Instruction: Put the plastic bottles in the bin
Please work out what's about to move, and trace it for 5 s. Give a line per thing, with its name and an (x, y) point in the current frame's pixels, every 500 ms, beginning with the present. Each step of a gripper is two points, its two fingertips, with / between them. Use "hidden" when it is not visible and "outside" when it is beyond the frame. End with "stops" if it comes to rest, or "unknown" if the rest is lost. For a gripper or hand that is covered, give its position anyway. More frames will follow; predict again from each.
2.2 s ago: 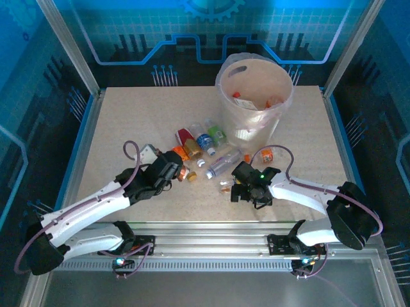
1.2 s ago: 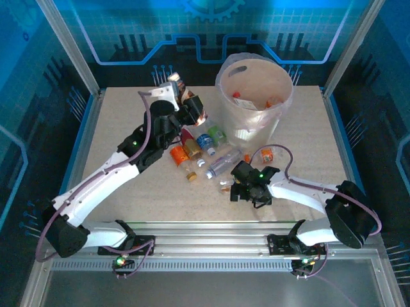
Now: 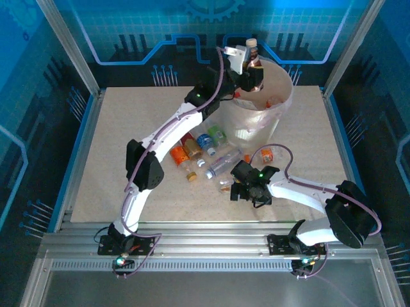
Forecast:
brown coffee bottle: (254, 67) (257, 76) (259, 81) (265, 87) (262, 90) (259, 92) (262, 100) stops
robot's left gripper: (251, 65)/(261, 69) (254, 74)/(264, 79) (253, 78)/(266, 85) (250, 76)/(269, 87) (248, 61)/(269, 72) (228, 53)/(251, 66) (189, 78)/(215, 87) (165, 117)/(189, 118) (163, 122)/(187, 122) stops
robot's right gripper: (237, 196)/(260, 198) (238, 195)/(261, 198) (238, 195)/(261, 198) (238, 195)/(261, 198) (238, 194)/(261, 198) (239, 194)/(262, 198) (241, 194)/(263, 200) (244, 182)/(262, 196) (238, 175)/(256, 191) (238, 177)/(255, 192) (240, 181)/(254, 194)

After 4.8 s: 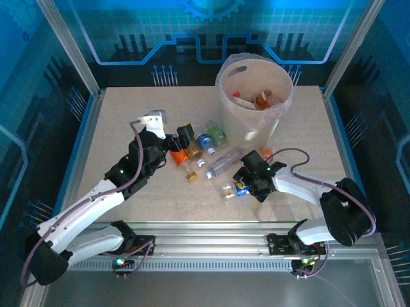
Pepsi bottle with blue cap: (245, 187) (254, 190) (269, 174) (283, 120) (276, 72) (268, 67) (260, 72) (257, 78) (256, 80) (251, 82) (252, 83)
robot's left gripper: (164, 123)/(188, 123) (163, 124)/(187, 124) (162, 126)/(186, 124) (160, 132)/(184, 130) (159, 135)/(182, 132) (160, 135)/(183, 132) (159, 136)/(182, 133) (159, 138)/(182, 135) stops
robot's right gripper: (239, 179)/(255, 194) (245, 185)/(255, 195) (266, 172)/(273, 179) (280, 112)/(291, 115) (270, 64)/(282, 64) (261, 58)/(272, 57) (253, 72)/(263, 70) (251, 79)/(261, 77) (250, 82)/(265, 78) (246, 93)/(267, 87) (251, 74)/(277, 69)

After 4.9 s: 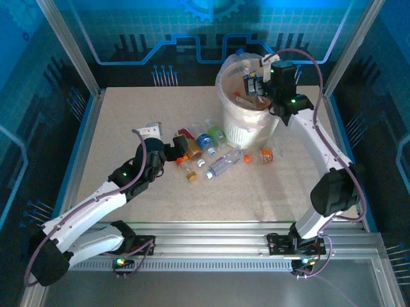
Pepsi bottle with blue cap: (252, 82) (252, 83) (253, 83) (253, 82) (256, 78) (257, 76) (257, 82) (258, 95) (258, 98) stops
robot's left gripper: (158, 140)/(181, 136) (158, 141)/(181, 137) (158, 141)/(181, 137) (157, 141)/(181, 137) (157, 141)/(180, 137) (157, 141)/(180, 136) (157, 140)/(180, 136) (159, 136)/(182, 132) (158, 137)/(181, 132) (160, 151)/(181, 144) (166, 161)/(186, 155)
robot's right gripper: (250, 80)/(275, 75) (244, 60)/(268, 54) (239, 67)/(259, 61) (239, 71)/(254, 65) (241, 69)/(252, 63) (246, 65)/(256, 58) (244, 74)/(254, 66) (238, 91)/(256, 74) (249, 72)/(275, 58) (281, 108)/(311, 111) (286, 142)/(314, 147)

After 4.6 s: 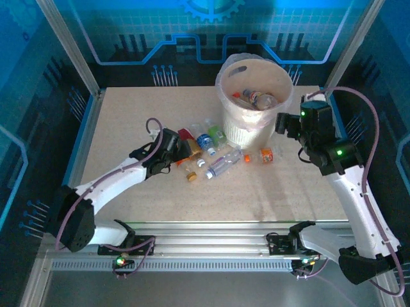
orange-label bottle with gold cap: (183, 162) (181, 162) (179, 163) (177, 163) (173, 157) (171, 138) (185, 105) (215, 74) (239, 63) (251, 72) (255, 79)
robot's left gripper: (162, 154)/(184, 147) (167, 161)/(186, 155) (169, 163)/(186, 157) (169, 166)/(182, 160) (167, 162)/(178, 157) (164, 142)/(176, 138) (182, 102)/(195, 102) (213, 69)/(226, 71) (239, 57)/(251, 61) (251, 71)/(262, 75) (255, 77)/(265, 82)
robot's right gripper: (285, 117)/(314, 121) (286, 143)/(314, 148) (286, 145)/(313, 151) (286, 145)/(313, 151) (285, 146)/(312, 152) (286, 147)/(313, 154) (287, 158)/(312, 165) (288, 162)/(313, 171) (288, 166)/(313, 175) stops

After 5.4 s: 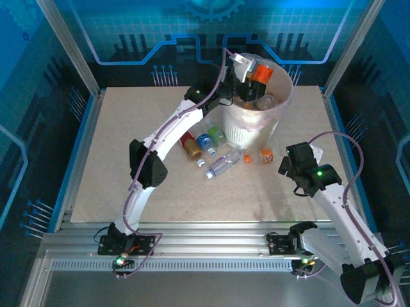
orange-label bottle with gold cap: (256, 85) (253, 99) (248, 103) (244, 103) stops
clear bottle with orange cap: (264, 155) (264, 155) (264, 155) (264, 155) (264, 155) (264, 155) (264, 155) (265, 153) (266, 164) (269, 169) (273, 170)
robot's left gripper: (256, 82)/(266, 87) (254, 80)/(270, 89) (253, 77)/(270, 87) (241, 66)/(260, 76) (200, 97)/(222, 104) (172, 118)/(196, 119) (171, 120)/(195, 120) stops
robot's right gripper: (289, 166)/(314, 176) (289, 166)/(314, 176) (289, 168)/(313, 178) (286, 169)/(309, 181) (275, 159)/(293, 174) (271, 154)/(286, 170) (269, 149)/(283, 164) (267, 148)/(280, 161) (266, 152)/(278, 164) (267, 159)/(280, 172) (265, 167)/(278, 176)

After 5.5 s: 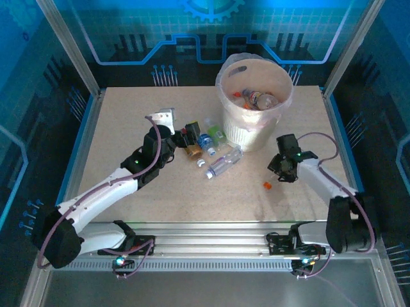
clear bottle with orange cap: (279, 171) (276, 138) (274, 105) (271, 72) (266, 76) (261, 80) (264, 84) stops
robot's left gripper: (170, 123)/(194, 122) (169, 125)/(192, 124) (169, 125)/(192, 123) (169, 130)/(192, 128) (169, 132)/(192, 130) (168, 132)/(191, 130) (167, 136)/(190, 133) (172, 143)/(193, 136) (175, 147)/(195, 141) (175, 149)/(196, 143) (175, 150)/(194, 144)
robot's right gripper: (274, 167)/(284, 174) (296, 145)/(308, 150) (298, 94)/(311, 98) (266, 65)/(277, 65) (263, 72)/(276, 68) (251, 80)/(269, 69) (241, 83)/(265, 70) (258, 96)/(286, 91) (269, 123)/(297, 122) (273, 126)/(302, 129) (279, 128)/(308, 132)

